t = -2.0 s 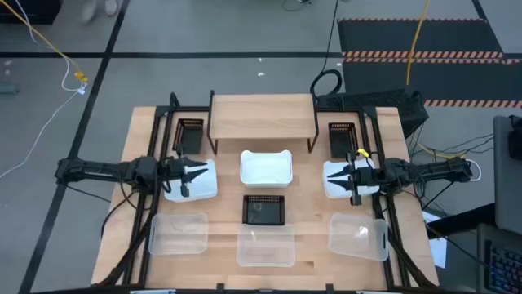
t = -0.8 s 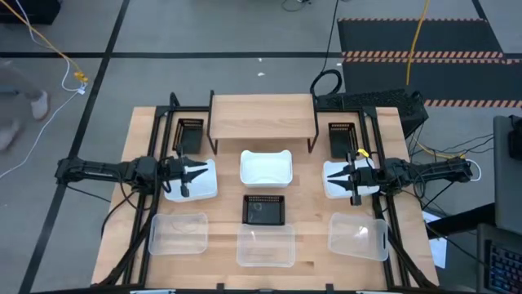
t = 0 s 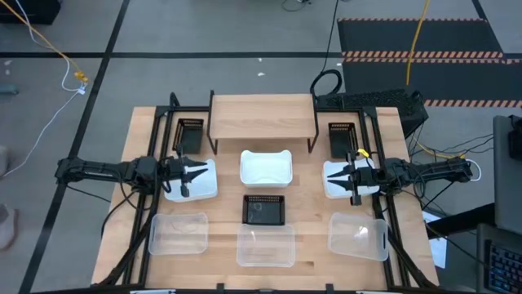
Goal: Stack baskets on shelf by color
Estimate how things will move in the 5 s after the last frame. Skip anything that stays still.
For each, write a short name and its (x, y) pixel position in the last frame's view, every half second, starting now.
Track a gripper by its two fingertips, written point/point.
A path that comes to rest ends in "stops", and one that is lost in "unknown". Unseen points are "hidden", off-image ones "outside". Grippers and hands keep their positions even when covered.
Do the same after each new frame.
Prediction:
robot's left gripper: (207, 164)/(208, 169) (207, 164)/(208, 169) (207, 164)/(208, 169) (207, 164)/(208, 169) (204, 155)/(205, 160) (207, 161)/(208, 165) (209, 163)/(210, 168) (210, 165)/(211, 169) (210, 161)/(211, 165) (210, 160)/(211, 164) (208, 154)/(210, 159)
robot's right gripper: (327, 181)/(327, 179) (327, 181)/(327, 179) (327, 181)/(327, 179) (327, 181)/(327, 179) (329, 179)/(329, 176) (350, 143)/(350, 141) (356, 131)/(357, 130) (351, 134)/(353, 132) (348, 135)/(350, 133) stops

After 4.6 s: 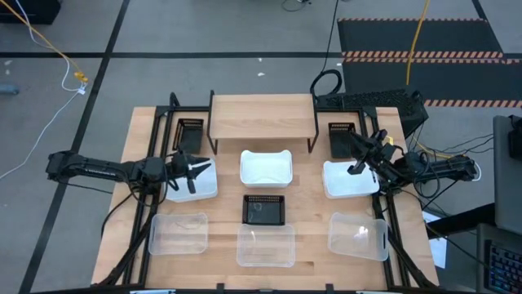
robot's left gripper: (210, 160)/(211, 164) (208, 154)/(210, 158) (208, 152)/(210, 156) (206, 145)/(208, 149) (206, 149)/(207, 152) (209, 154)/(209, 159) (205, 146)/(206, 150) (198, 136)/(200, 140) (189, 128)/(191, 132) stops
robot's right gripper: (348, 136)/(349, 134) (347, 136)/(348, 134) (351, 131)/(353, 129) (366, 122)/(368, 121) (355, 129)/(358, 128) (360, 127)/(362, 126) stops

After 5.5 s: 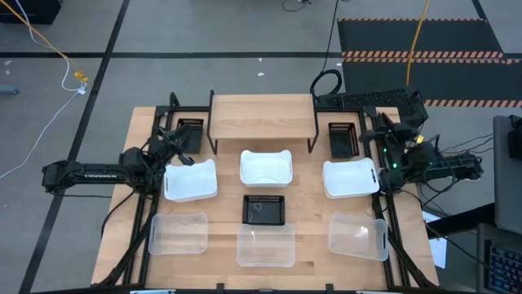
black plastic basket: (343, 140) (343, 140) (343, 140) (343, 140) (343, 140) (343, 140) (343, 138) (343, 134) (337, 118) (332, 101) (326, 85)
robot's right gripper: (380, 113)/(383, 113) (329, 135)/(331, 134) (332, 129)/(334, 128) (337, 108)/(341, 106) (350, 117)/(360, 113) (347, 132)/(357, 129) (351, 140)/(358, 138) (353, 130)/(353, 130) (362, 112)/(362, 112) (351, 97)/(351, 97) (336, 79)/(336, 79)

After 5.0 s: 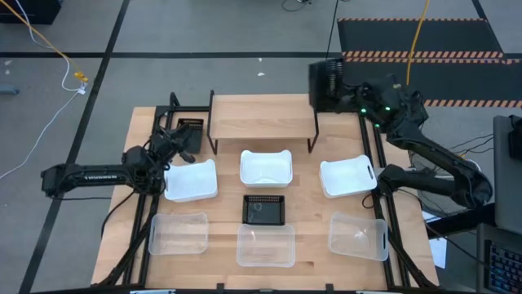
black plastic basket: (326, 85) (313, 92) (300, 100) (295, 100) (298, 112) (295, 113) (295, 113) (294, 112) (296, 113) stops
robot's right gripper: (336, 79)/(336, 79) (321, 86)/(321, 86) (306, 95)/(306, 95) (307, 96)/(307, 96) (307, 108)/(308, 108) (305, 100)/(311, 96) (296, 124)/(297, 115) (293, 129)/(293, 121) (291, 124)/(291, 123) (292, 131)/(293, 127) (289, 168)/(285, 160)

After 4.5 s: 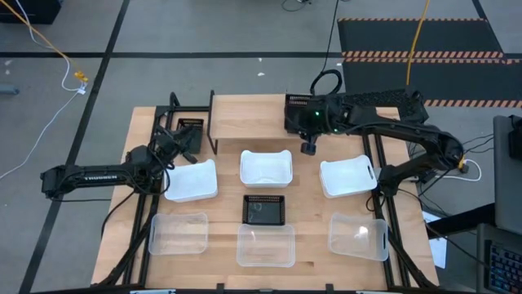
black plastic basket: (263, 210) (263, 210) (263, 210) (264, 209) (267, 193) (281, 140) (295, 88) (305, 63) (311, 57) (303, 83) (302, 102)
robot's right gripper: (292, 131)/(293, 127) (289, 168)/(285, 160) (285, 209)/(279, 205) (283, 209)/(279, 207) (278, 208)/(278, 208) (265, 182)/(265, 182) (277, 123)/(277, 123) (311, 66)/(311, 66) (303, 77)/(303, 77) (300, 98)/(300, 98) (302, 113)/(302, 113)

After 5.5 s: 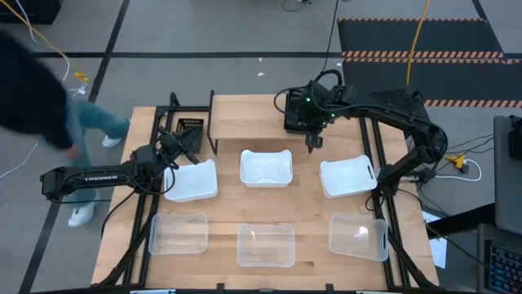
black plastic basket: (188, 136) (188, 136) (188, 136) (188, 136) (189, 135) (192, 133) (194, 132) (192, 132) (192, 126) (198, 101) (240, 98)
robot's left gripper: (195, 128)/(198, 131) (195, 126)/(198, 129) (189, 135)/(193, 138) (187, 142)/(191, 143) (168, 133)/(172, 134) (169, 135)/(180, 136) (172, 134)/(181, 135) (175, 137)/(183, 138) (178, 131)/(179, 131) (190, 103)/(190, 103) (234, 96)/(234, 96)
robot's right gripper: (303, 127)/(303, 127) (300, 122)/(301, 116) (302, 123)/(304, 117) (307, 138)/(308, 132) (308, 138)/(309, 132) (309, 139)/(310, 133) (309, 139)/(310, 133) (309, 140)/(311, 133) (310, 140)/(311, 134) (292, 146)/(292, 137) (269, 139)/(270, 125)

